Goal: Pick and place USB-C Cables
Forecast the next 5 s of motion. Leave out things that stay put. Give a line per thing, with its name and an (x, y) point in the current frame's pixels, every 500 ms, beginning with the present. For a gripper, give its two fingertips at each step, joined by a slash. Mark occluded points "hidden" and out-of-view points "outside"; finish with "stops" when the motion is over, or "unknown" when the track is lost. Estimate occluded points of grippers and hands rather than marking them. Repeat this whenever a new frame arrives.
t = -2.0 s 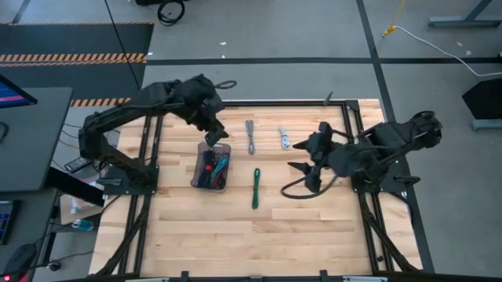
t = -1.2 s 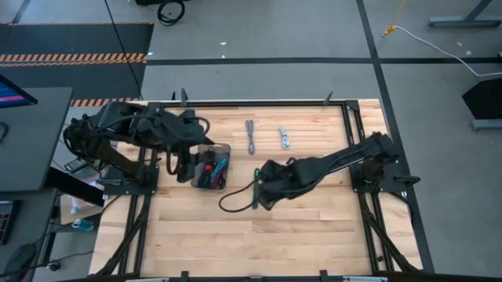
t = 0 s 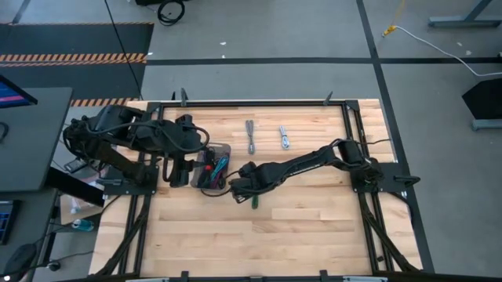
green bundled cable: (256, 188) (256, 188) (256, 189) (233, 162) (217, 153) (217, 160) (221, 167) (222, 170) stops
robot's right gripper: (247, 190)/(257, 185) (250, 197)/(260, 192) (255, 195)/(256, 195) (240, 170)/(241, 170) (215, 152)/(216, 152) (216, 166)/(216, 166) (222, 171)/(222, 171) (231, 175)/(232, 175) (219, 172)/(226, 169) (217, 195)/(222, 189) (234, 197)/(236, 188)

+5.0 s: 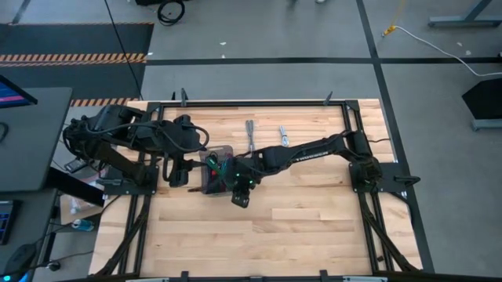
robot's left gripper: (206, 151)/(206, 165) (206, 151)/(206, 165) (209, 144)/(211, 158) (209, 144)/(211, 157) (208, 138)/(212, 151) (206, 130)/(211, 142) (226, 154)/(232, 164) (227, 188)/(231, 198) (226, 179)/(228, 188) (226, 185)/(228, 192) (236, 181)/(239, 189)
robot's right gripper: (234, 197)/(236, 188) (237, 196)/(236, 187) (250, 190)/(244, 183) (243, 186)/(237, 180) (244, 193)/(240, 185) (259, 177)/(256, 166) (309, 154)/(305, 141) (314, 167)/(309, 154) (317, 169)/(312, 156) (316, 167)/(311, 154) (315, 164)/(310, 151)

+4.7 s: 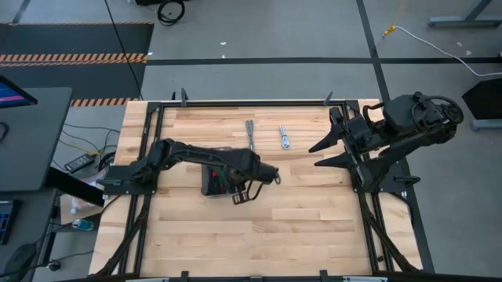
clear plastic container of cables: (217, 172) (218, 172) (218, 172) (218, 172) (218, 172) (218, 172) (221, 174) (251, 171) (256, 177) (255, 184) (258, 184)
robot's left gripper: (229, 180)/(231, 187) (231, 185)/(233, 193) (234, 193)/(236, 201) (233, 190)/(235, 197) (218, 195)/(220, 202) (220, 196)/(222, 202) (228, 195)/(228, 195) (265, 191)/(265, 191) (258, 206)/(258, 206) (264, 208)/(265, 209) (269, 205)/(269, 207)

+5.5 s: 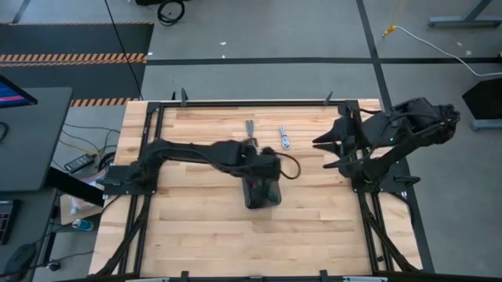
green bundled cable: (262, 186) (262, 186) (262, 186) (262, 186) (262, 186) (262, 186) (262, 184) (254, 178) (251, 180) (250, 185) (250, 191)
clear plastic container of cables: (260, 183) (260, 183) (260, 183) (260, 183) (260, 183) (260, 183) (260, 182) (253, 175) (250, 177) (249, 181) (250, 187)
robot's left gripper: (263, 168)/(263, 169) (228, 143)/(229, 143) (221, 138)/(222, 139) (221, 138)/(222, 139) (221, 138)/(222, 139) (221, 138)/(222, 139) (222, 138)/(222, 139) (222, 138)/(222, 139) (221, 138)/(222, 139) (222, 143)/(222, 144) (222, 144)/(222, 145)
robot's right gripper: (313, 147)/(313, 142) (300, 154)/(300, 153) (275, 160)/(276, 157) (261, 161)/(262, 155) (266, 160)/(266, 153) (266, 162)/(265, 156) (265, 162)/(265, 157) (264, 155)/(264, 155) (270, 167)/(270, 167) (275, 175)/(275, 175) (278, 192)/(278, 192)

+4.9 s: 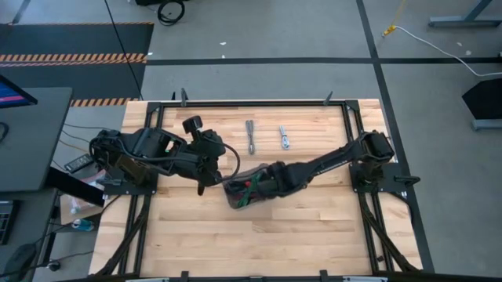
robot's left gripper: (222, 144)/(222, 145) (222, 144)/(222, 145) (222, 144)/(222, 145) (222, 144)/(222, 145) (222, 144)/(222, 145) (222, 144)/(222, 145) (222, 143)/(222, 144) (222, 135)/(222, 136) stops
robot's right gripper: (276, 188)/(277, 188) (279, 196)/(280, 196) (279, 192)/(281, 192) (278, 191)/(281, 190) (283, 161)/(286, 160) (284, 142)/(287, 141) (283, 156)/(285, 155) (275, 161)/(277, 159) (279, 156)/(285, 152) (284, 146)/(291, 142) (281, 151)/(288, 146)

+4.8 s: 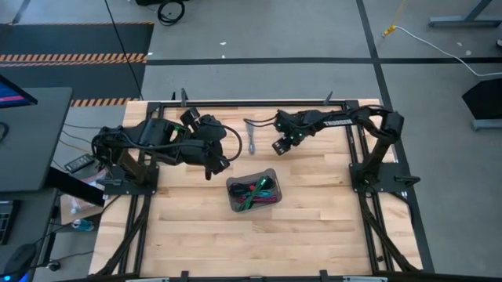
white bundled cable: hidden hidden hidden (278, 151) (273, 180) (268, 188) (264, 185) (256, 188) (252, 198) (252, 202) (252, 202)
robot's right gripper: (281, 147)/(288, 143) (283, 150)/(288, 146) (284, 146)/(284, 146) (285, 160)/(285, 159) (280, 192)/(280, 191) (274, 199)/(274, 198) (269, 188)/(269, 187) (273, 186)/(272, 186) (266, 198)/(266, 198) (267, 198)/(263, 194) (266, 189)/(261, 184)

